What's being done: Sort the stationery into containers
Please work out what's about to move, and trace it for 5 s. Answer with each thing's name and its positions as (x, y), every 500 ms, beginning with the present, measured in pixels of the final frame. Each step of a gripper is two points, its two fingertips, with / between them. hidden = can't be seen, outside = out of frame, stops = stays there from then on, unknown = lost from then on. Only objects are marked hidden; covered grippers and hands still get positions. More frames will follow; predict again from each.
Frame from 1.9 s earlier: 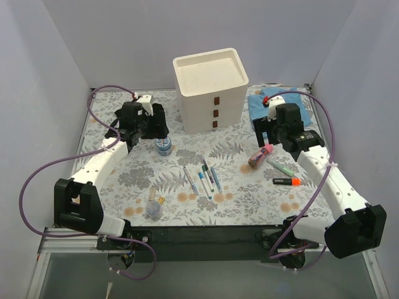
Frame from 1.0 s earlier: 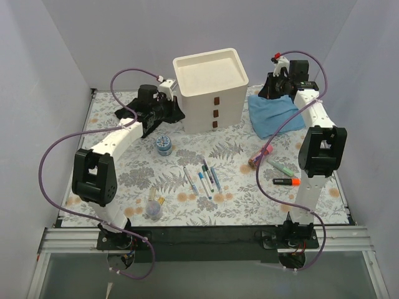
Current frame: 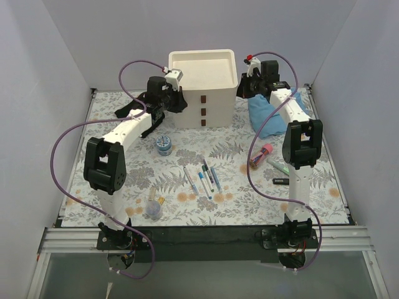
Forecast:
robot's left gripper: (187, 105)/(187, 105) (163, 111)/(180, 117) (128, 126)/(146, 122) (105, 143)/(124, 136) (102, 141)/(121, 134) (103, 141)/(121, 134) (104, 141)/(123, 134) (104, 141)/(122, 134) (105, 141)/(123, 135) stops
robot's right gripper: (234, 94)/(234, 94) (238, 122)/(250, 119) (201, 141)/(210, 139) (197, 130)/(204, 129) (196, 127)/(201, 126) (199, 126)/(201, 126) (200, 125)/(200, 125) (200, 132)/(200, 132) (193, 134)/(202, 133) (198, 127)/(205, 127) (198, 125)/(204, 125)

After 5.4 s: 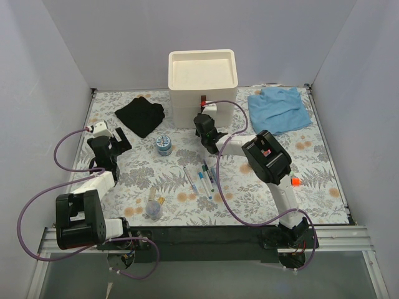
robot's right gripper: (201, 124)/(204, 124) (204, 129)/(204, 129) (197, 134)/(207, 133) (198, 125)/(206, 125) (199, 125)/(205, 124) (204, 126)/(204, 126) (203, 128)/(203, 128) (200, 127)/(204, 126) (202, 125)/(202, 125) (198, 140)/(201, 140) (201, 124)/(207, 124)

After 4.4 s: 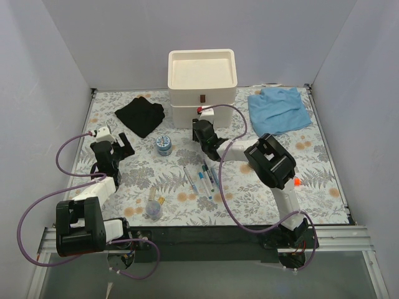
cream drawer with brown handle: (203, 103) (203, 102) (202, 105) (202, 114) (201, 122) (201, 122) (201, 122) (201, 120) (201, 114) (201, 107) (201, 103)
cream drawer with brown handle: (203, 113) (203, 113) (202, 116) (202, 125) (201, 133) stops
robot's left gripper: (110, 149)/(128, 142) (111, 150)/(129, 143) (111, 150)/(129, 144) (111, 150)/(130, 144) (113, 148)/(131, 142) (160, 138)/(161, 138) (184, 140)/(184, 140) (191, 132)/(191, 132) (195, 122)/(195, 122) (193, 112)/(193, 112) (178, 121)/(185, 125)
robot's right gripper: (197, 129)/(204, 129) (201, 124)/(205, 124) (203, 125)/(203, 125) (201, 138)/(201, 138) (200, 148)/(200, 148) (200, 146)/(200, 146) (200, 146)/(200, 146) (200, 146)/(200, 146) (201, 147)/(201, 147) (202, 147)/(202, 147) (199, 148)/(205, 147)

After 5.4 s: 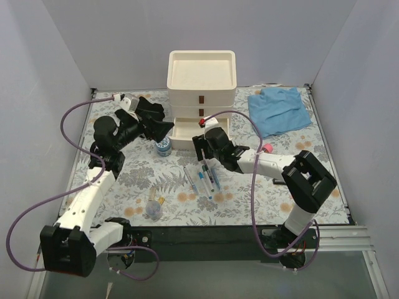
robot's left gripper: (159, 113)/(173, 122) (125, 143)/(146, 149) (110, 168)/(132, 170) (104, 178)/(127, 178) (98, 179)/(121, 177) (97, 178)/(120, 176) (97, 178)/(120, 176) (101, 176)/(124, 176) (104, 161)/(127, 164) (107, 161)/(130, 164) (108, 158)/(131, 162)
robot's right gripper: (197, 150)/(211, 144) (196, 166)/(197, 146) (175, 198)/(164, 180) (162, 204)/(149, 188) (161, 211)/(148, 195) (161, 215)/(148, 200) (156, 217)/(147, 206) (164, 183)/(158, 171) (198, 122)/(199, 109) (203, 127)/(204, 115) (208, 134)/(209, 123)

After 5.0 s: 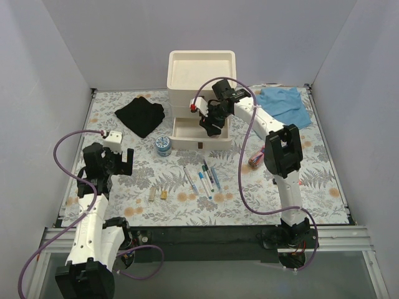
beige eraser: (152, 194) (152, 194) (152, 194) (152, 194) (152, 194) (152, 194) hidden hidden hidden (187, 131) (187, 131)
robot's left gripper: (108, 158)/(131, 161) (125, 161)/(143, 172) (145, 184)/(153, 195) (147, 190)/(155, 196) (148, 192)/(154, 195) (154, 194)/(155, 195) (160, 131)/(162, 133) (178, 126)/(180, 128) (183, 125)/(187, 132) (171, 117)/(181, 128) (155, 182)/(159, 194)
robot's right gripper: (208, 135)/(209, 124) (212, 137)/(215, 122) (227, 167)/(231, 151) (226, 162)/(231, 146) (226, 163)/(231, 148) (226, 164)/(231, 149) (229, 159)/(235, 144) (234, 157)/(241, 143) stops

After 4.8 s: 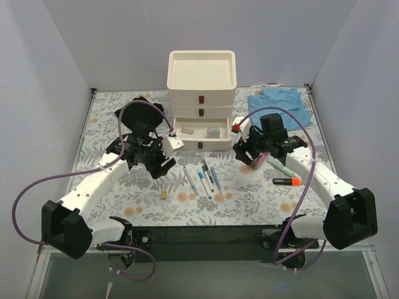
robot's left gripper: (160, 162)/(166, 175) (157, 185)/(160, 198) (164, 184)/(165, 197) (167, 189)/(167, 202) (167, 190)/(167, 199) (166, 191)/(167, 197) (178, 162)/(179, 168) (197, 134)/(200, 139) (200, 126)/(204, 131) (192, 118)/(200, 126) (147, 128)/(148, 128)
robot's right gripper: (236, 157)/(243, 143) (235, 158)/(242, 145) (235, 158)/(242, 145) (236, 160)/(243, 146) (236, 160)/(243, 146) (236, 160)/(243, 147) (239, 159)/(247, 146) (242, 157)/(250, 145) (242, 156)/(251, 144) (240, 156)/(247, 145) (217, 154)/(217, 154)

